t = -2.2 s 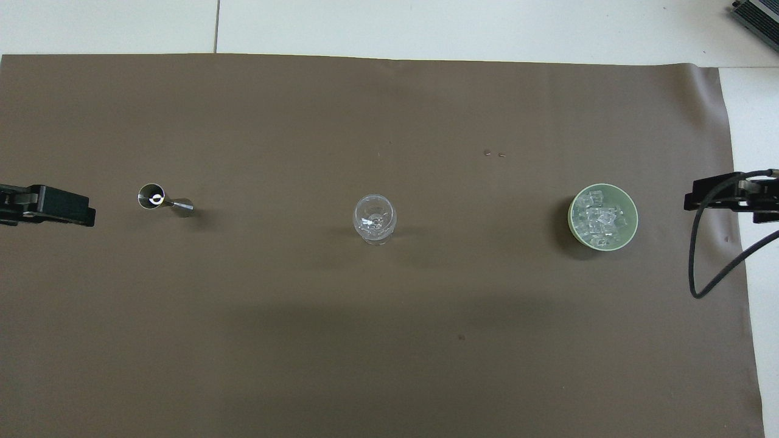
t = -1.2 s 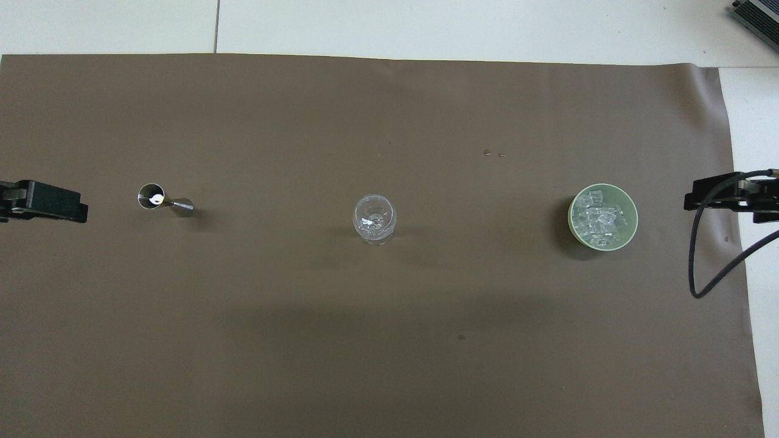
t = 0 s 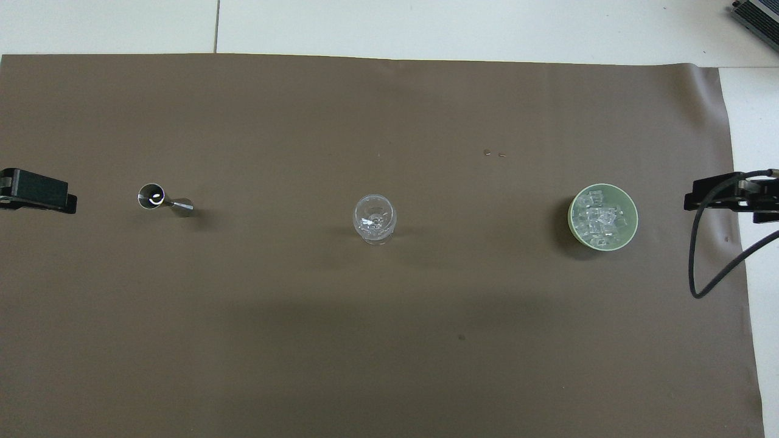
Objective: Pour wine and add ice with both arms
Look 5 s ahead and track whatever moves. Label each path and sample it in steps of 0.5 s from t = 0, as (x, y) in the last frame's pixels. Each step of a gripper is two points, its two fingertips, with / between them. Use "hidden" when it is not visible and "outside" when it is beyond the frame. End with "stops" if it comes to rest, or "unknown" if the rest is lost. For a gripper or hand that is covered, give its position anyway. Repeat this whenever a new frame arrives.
robot's left gripper: (68, 204)/outside (65, 198)/outside (69, 160)/(1, 165) (80, 128)/(19, 138) (93, 127)/(45, 151) (85, 128)/(53, 169) (85, 133)/(69, 181) (96, 152)/(90, 200) (109, 166)/(112, 211) (122, 184)/(132, 225) (140, 193)/(155, 231)

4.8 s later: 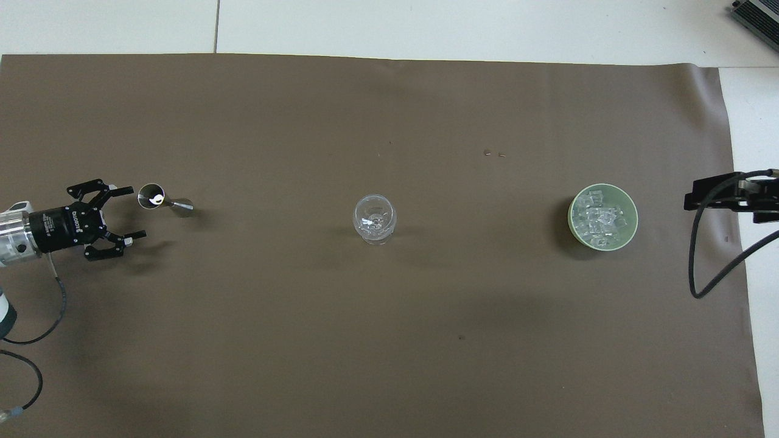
steel jigger: (164, 201) (164, 201) (164, 201) (164, 201) (164, 201) (164, 201) (164, 201) (163, 201) (150, 194) (158, 178) (182, 162)
robot's left gripper: (133, 190)/(145, 230) (148, 191)/(166, 228) (160, 194)/(181, 229) (155, 189)/(178, 223) (158, 190)/(183, 223) (157, 188)/(183, 221) (161, 188)/(183, 216) (169, 195)/(175, 202) (155, 188)/(162, 196) (156, 174)/(163, 182) (194, 153)/(201, 162)

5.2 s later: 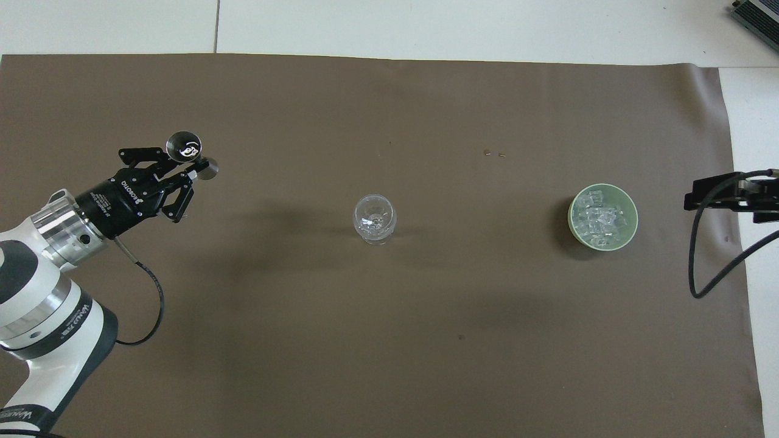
steel jigger: (192, 156) (207, 151) (245, 160) (293, 172) (324, 185) (338, 189) (333, 183) (333, 186) (328, 185) (332, 186) (339, 183)
robot's left gripper: (196, 149)/(204, 158) (212, 142)/(220, 153) (250, 153)/(257, 164) (290, 163)/(297, 174) (320, 176)/(326, 187) (334, 177)/(339, 187) (328, 168)/(332, 179) (329, 172)/(331, 182) (325, 172)/(326, 182) (332, 174)/(331, 183) (340, 169)/(338, 177)

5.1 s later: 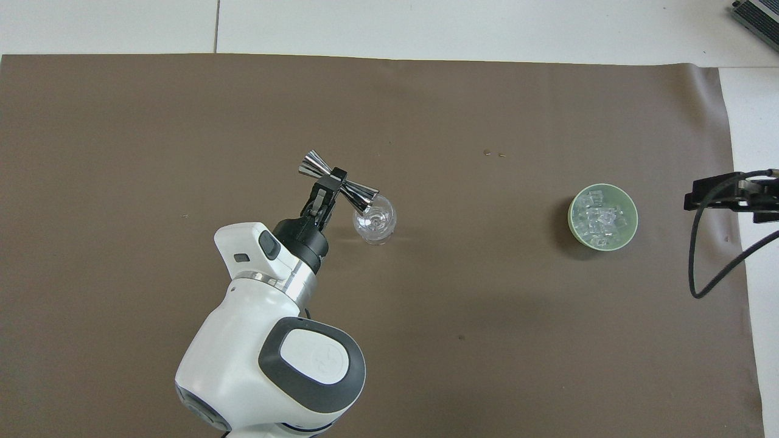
steel jigger: (340, 183) (339, 183) (340, 184) (340, 186) (339, 185) (343, 186) (343, 181) (331, 170) (305, 159) (269, 149) (232, 135)
robot's left gripper: (340, 169)/(338, 178) (341, 170)/(337, 178) (343, 172)/(338, 178) (344, 173)/(338, 179) (341, 172)/(336, 178) (347, 175)/(343, 182) (345, 168)/(344, 177) (333, 156)/(334, 166) (298, 142)/(301, 152) (263, 136)/(268, 147) (225, 125)/(232, 135)

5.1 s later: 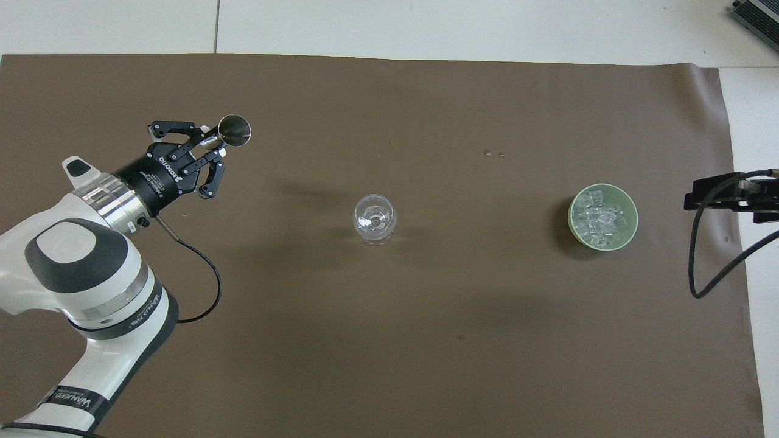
steel jigger: (228, 134) (199, 126) (174, 129) (158, 145) (144, 171) (151, 193) (166, 200) (170, 201) (172, 203) (169, 205) (164, 207)
robot's left gripper: (221, 124)/(229, 134) (195, 117)/(204, 127) (168, 123)/(176, 133) (172, 137)/(178, 147) (144, 164)/(149, 173) (157, 187)/(162, 196) (173, 192)/(179, 200) (174, 196)/(180, 203) (177, 197)/(183, 205) (172, 195)/(184, 208) (161, 190)/(186, 217)

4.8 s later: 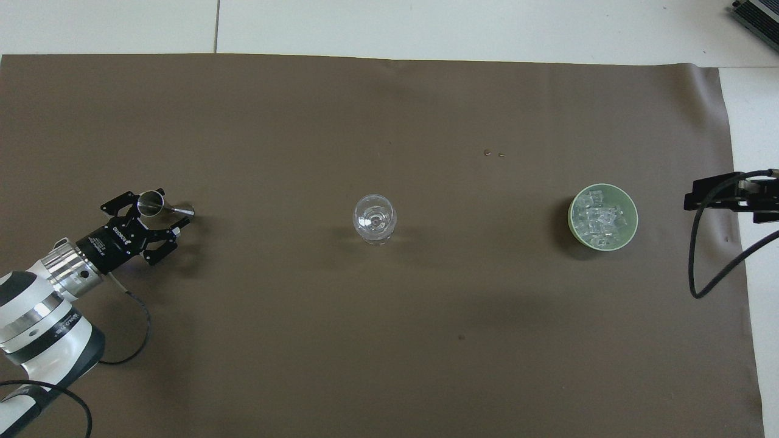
robot's left gripper: (162, 191)/(186, 216) (154, 190)/(183, 220) (151, 192)/(178, 227) (116, 180)/(137, 223) (82, 153)/(92, 202) (72, 124)/(72, 176) (108, 118)/(85, 164) (124, 125)/(81, 162) (81, 157)/(13, 172) (45, 172)/outside (47, 191)/outside
robot's right gripper: (755, 214)/(690, 202) (755, 214)/(690, 202) (755, 214)/(690, 202) (755, 214)/(690, 202) (755, 214)/(690, 202) (755, 214)/(690, 202) (755, 214)/(690, 202) (755, 214)/(690, 202) (755, 214)/(690, 202) (754, 214)/(689, 203) (736, 212)/(671, 203)

